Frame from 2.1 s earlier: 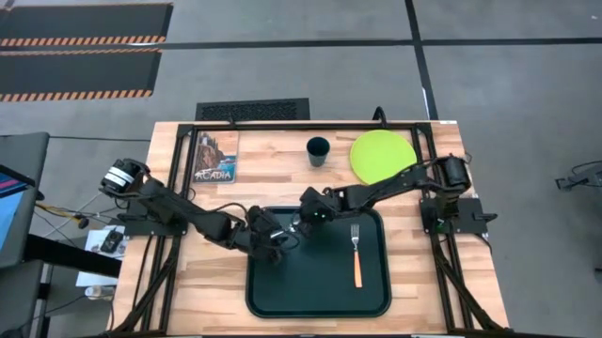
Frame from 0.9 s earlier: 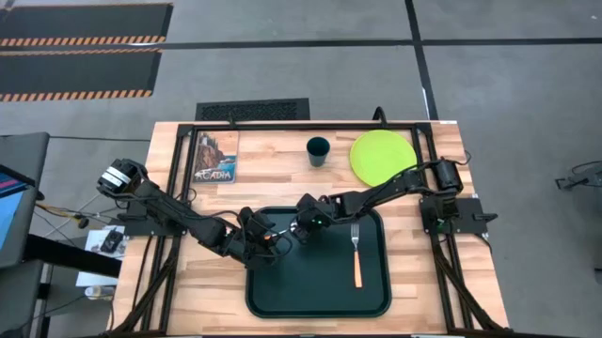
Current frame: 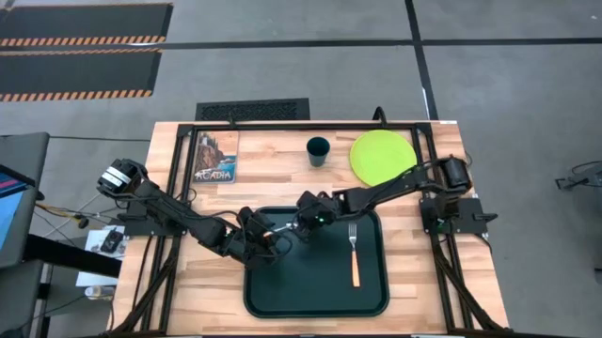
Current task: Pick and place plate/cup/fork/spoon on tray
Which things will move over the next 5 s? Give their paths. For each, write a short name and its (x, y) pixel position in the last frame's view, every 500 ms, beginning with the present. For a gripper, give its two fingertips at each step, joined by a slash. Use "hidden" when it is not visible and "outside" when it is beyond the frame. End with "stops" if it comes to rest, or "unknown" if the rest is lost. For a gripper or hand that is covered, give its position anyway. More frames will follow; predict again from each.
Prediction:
orange-handled spoon: (277, 232) (337, 252) (350, 256) (363, 260) (371, 261) (369, 256) stops
robot's right gripper: (297, 221)/(297, 221) (351, 229)/(351, 229) (384, 243)/(384, 243) (367, 244)/(367, 244) (367, 237)/(367, 237) (365, 231)/(365, 231) (363, 230)/(363, 230) (366, 232)/(365, 232) (365, 230)/(365, 229) (366, 230)/(364, 227) (357, 219)/(356, 216)

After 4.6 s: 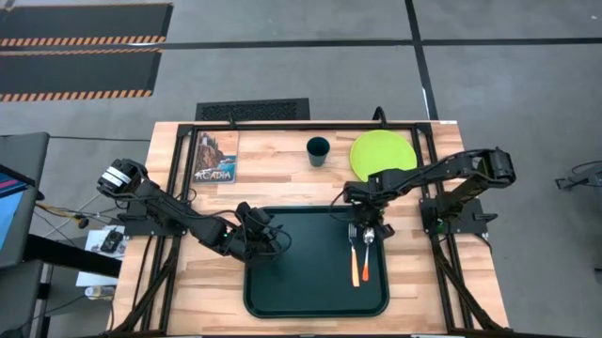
robot's left gripper: (275, 217)/(282, 225) (281, 216)/(289, 224) (285, 221)/(292, 229) (289, 226)/(296, 234) (292, 228)/(298, 236) (292, 226)/(298, 234) (291, 219)/(296, 229) (288, 205)/(293, 214) (289, 192)/(294, 201) stops
robot's right gripper: (364, 229)/(362, 227) (360, 217)/(360, 214) (383, 239)/(384, 235) (391, 249)/(392, 246) (390, 248)/(390, 244) (372, 222)/(374, 216) (368, 223)/(372, 210) (375, 228)/(378, 217) (371, 223)/(375, 213) (371, 226)/(375, 216) (372, 228)/(375, 218)

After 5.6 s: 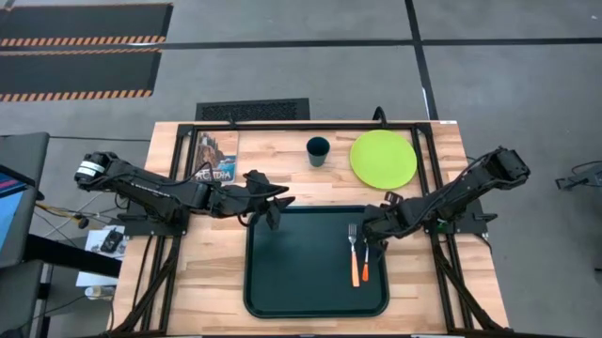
lime green plate: (383, 160) (383, 160) (383, 160) (383, 160) (383, 160) (383, 160) (383, 160) (383, 160) (389, 151) (369, 178) (343, 215)
robot's right gripper: (373, 225)/(377, 216) (369, 227)/(373, 217) (365, 225)/(369, 216) (371, 228)/(376, 219) (370, 230)/(375, 221) (366, 226)/(371, 218) (366, 209)/(371, 200) (377, 193)/(381, 184) (381, 178)/(382, 177) (377, 166)/(377, 166) (351, 207)/(351, 207)

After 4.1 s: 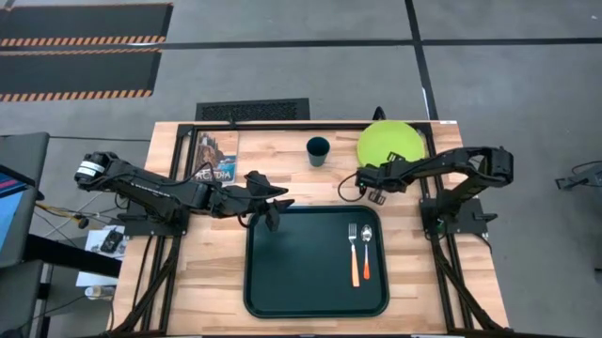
lime green plate: (390, 149) (364, 186) (338, 222) (318, 246) (309, 251) (306, 255) (306, 259) (305, 261) (302, 260) stops
robot's left gripper: (289, 190)/(294, 200) (289, 190)/(294, 200) (289, 195)/(293, 204) (279, 181)/(282, 191) (276, 182)/(281, 192) (276, 181)/(280, 190) (275, 180)/(280, 190) (275, 180)/(280, 190) (275, 180)/(279, 190) (266, 177)/(272, 185) (262, 172)/(269, 180)
robot's right gripper: (382, 177)/(382, 177) (378, 162)/(378, 162) (352, 223)/(352, 223) (339, 266)/(339, 266) (335, 267)/(335, 267) (332, 272)/(332, 271) (330, 274)/(330, 273) (332, 285)/(328, 280) (323, 282)/(318, 270) (322, 198)/(322, 185) (315, 167)/(316, 157)

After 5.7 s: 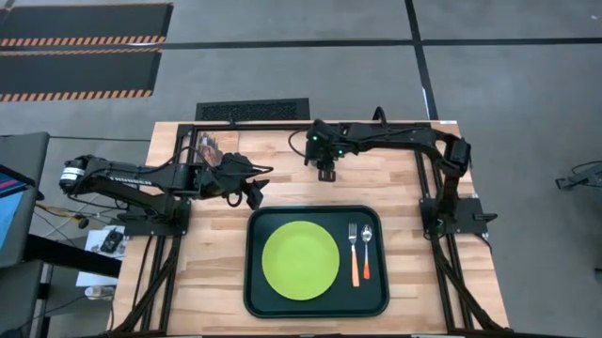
lime green plate: (300, 260) (300, 260) (300, 260) (300, 260) (300, 260) (300, 260) (300, 261) (303, 264) (306, 268) stops
dark teal cup: (318, 151) (318, 151) (318, 146) (298, 168) (278, 189) (257, 205) (258, 219) (266, 230) (268, 230) (268, 228) (269, 225)
robot's left gripper: (262, 172)/(269, 180) (262, 171)/(269, 180) (262, 170)/(268, 179) (256, 164)/(262, 173) (240, 151)/(247, 159) (239, 153)/(246, 161) (226, 144)/(233, 152) stops
robot's right gripper: (315, 165)/(315, 155) (314, 159)/(315, 151) (315, 155)/(315, 154) (302, 164)/(302, 164) (288, 195)/(288, 195) (259, 219)/(259, 218) (265, 221)/(265, 221) (276, 226)/(276, 226) (276, 240)/(276, 240) (273, 227)/(273, 227) (274, 231)/(274, 231)

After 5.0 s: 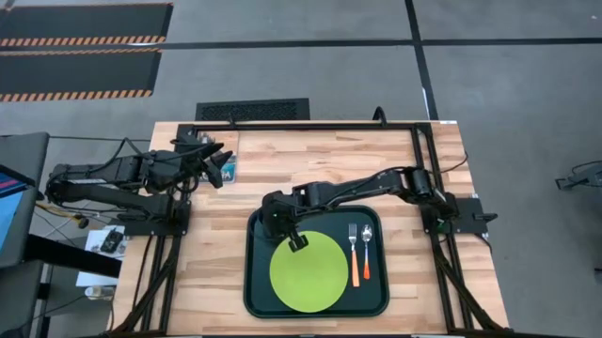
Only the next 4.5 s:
robot's left gripper: (224, 144)/(232, 151) (224, 144)/(232, 151) (224, 145)/(232, 152) (224, 145)/(231, 152) (223, 146)/(231, 153) (226, 150)/(233, 157) (234, 160)/(236, 172) (225, 168)/(227, 176) (230, 175)/(232, 182) (230, 175)/(233, 182)
robot's right gripper: (274, 231)/(274, 231) (275, 232)/(274, 230) (271, 237)/(268, 230) (300, 225)/(297, 216) (375, 192)/(373, 182) (384, 193)/(385, 184) (373, 200)/(372, 191) (393, 195)/(391, 187) (387, 197)/(385, 190) (381, 200)/(380, 193)

